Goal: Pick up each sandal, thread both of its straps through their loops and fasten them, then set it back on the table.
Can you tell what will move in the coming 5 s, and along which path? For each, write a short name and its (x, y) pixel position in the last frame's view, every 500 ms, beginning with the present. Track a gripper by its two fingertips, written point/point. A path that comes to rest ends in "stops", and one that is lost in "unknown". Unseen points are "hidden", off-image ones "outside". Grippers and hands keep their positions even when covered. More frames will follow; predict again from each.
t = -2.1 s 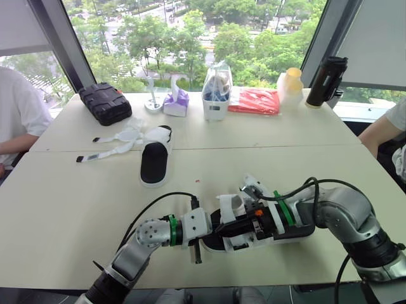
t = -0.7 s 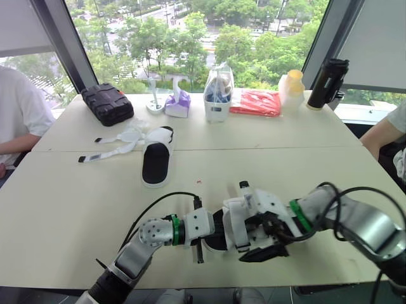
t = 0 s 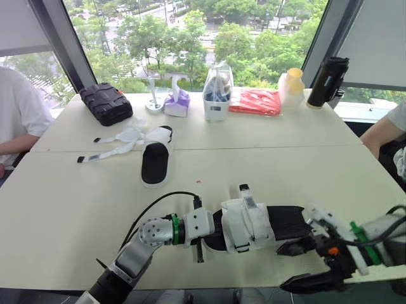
white sandal with black insole: (255, 226) (255, 225) (255, 224) (254, 222) (253, 220) (253, 219) (254, 219) (251, 217) (249, 214) stops
right gripper: (280, 287)/(276, 252) (266, 284)/(264, 250) (252, 281)/(252, 247) (245, 278)/(245, 247) (239, 275)/(240, 247) (248, 283)/(248, 267) (261, 295)/(260, 291) (259, 263)/(259, 260) (253, 234)/(253, 231) (232, 215)/(233, 213) (221, 201)/(221, 182)

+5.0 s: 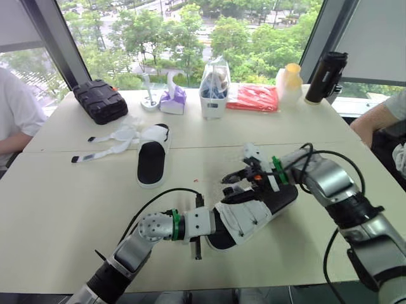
white sandal with black insole: (250, 213) (250, 213) (249, 213) (246, 212) (245, 212) (242, 212) (242, 212) (240, 211) (238, 211) (238, 215) (240, 209)
white sandal with black insole: (151, 153) (151, 153) (151, 153) (148, 155) (147, 155) (146, 158) (146, 158) (144, 159) stops
left gripper: (242, 222)/(242, 225) (242, 222)/(242, 225) (242, 224)/(242, 227) (241, 224)/(241, 227) (240, 224)/(240, 227) (239, 224)/(239, 227) (239, 224)/(239, 227) (236, 223)/(236, 226) (212, 223)/(212, 226) (185, 221)/(184, 223) (178, 218)/(177, 220)
right gripper: (221, 201)/(221, 182) (224, 203)/(223, 192) (221, 200)/(221, 195) (223, 202)/(221, 198) (215, 199)/(213, 194) (214, 202)/(209, 189) (206, 181)/(203, 164) (233, 179)/(236, 187) (234, 183)/(240, 197) (219, 201)/(224, 208) (215, 204)/(217, 206)

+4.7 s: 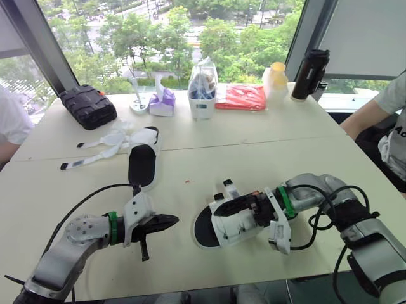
white sandal with black insole: (240, 218) (241, 204) (244, 169) (250, 149) (256, 151) (261, 153) (264, 153) stops
left gripper: (179, 219)/(178, 221) (177, 217)/(176, 220) (177, 213)/(175, 215) (178, 211)/(176, 214) (178, 211)/(177, 213) (177, 210)/(176, 212) (147, 176)/(133, 171) (137, 151)/(117, 142) (144, 136)/(130, 128) (145, 128)/(140, 127) (148, 128)/(145, 129)
right gripper: (213, 213)/(216, 215) (215, 198)/(218, 200) (226, 151)/(228, 155) (239, 123)/(238, 128) (249, 125)/(244, 134) (259, 129)/(250, 143) (233, 166)/(236, 158) (213, 184)/(224, 166) (209, 186)/(222, 168) stops

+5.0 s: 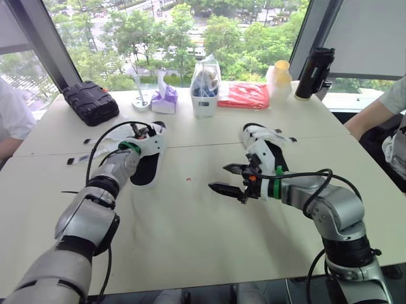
white sandal with black insole: (266, 154) (265, 153) (266, 153) (265, 153) (266, 153) (263, 153) (257, 152) stops
white sandal with black insole: (148, 153) (174, 175) (181, 192) (182, 200) (183, 200) (181, 200) (176, 200) (176, 200) (174, 201) stops
left gripper: (148, 128)/(145, 129) (189, 155)/(187, 158) (201, 182)/(199, 184) (205, 186)/(202, 189) (179, 166)/(176, 183) (155, 153)/(150, 164) (153, 157)/(145, 145) (158, 148)/(145, 140) (151, 116)/(133, 120) (150, 102)/(131, 113) (157, 110)/(137, 120)
right gripper: (208, 185)/(223, 167) (227, 169)/(242, 152) (230, 167)/(246, 149) (228, 169)/(244, 151) (227, 176)/(240, 156) (229, 181)/(237, 168) (224, 189)/(226, 187) (203, 201)/(204, 199) (193, 206)/(194, 203) stops

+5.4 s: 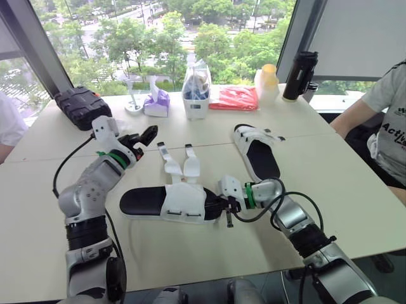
left gripper: (157, 126)/(138, 136) (161, 146)/(148, 152) (181, 148)/(167, 155) (177, 147)/(170, 153) (177, 132)/(175, 135) (192, 168)/(190, 166) (187, 197)/(179, 209) (176, 220)/(160, 253) (153, 219)/(148, 197) (169, 248)/(162, 239) (183, 252)/(177, 245)

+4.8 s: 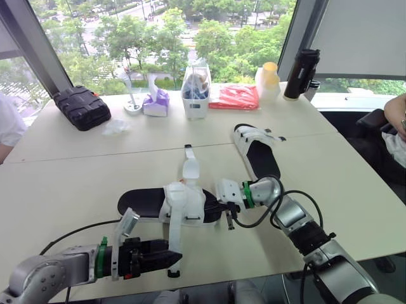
left gripper: (182, 256)/(174, 244) (183, 247)/(181, 246) (175, 182)/(173, 182) (187, 192)/(185, 191) (184, 196)/(182, 195) (185, 195)/(183, 194) (184, 197)/(182, 196) (185, 198)/(183, 196) (183, 200)/(181, 198) (181, 203)/(180, 201) (181, 206)/(180, 203)

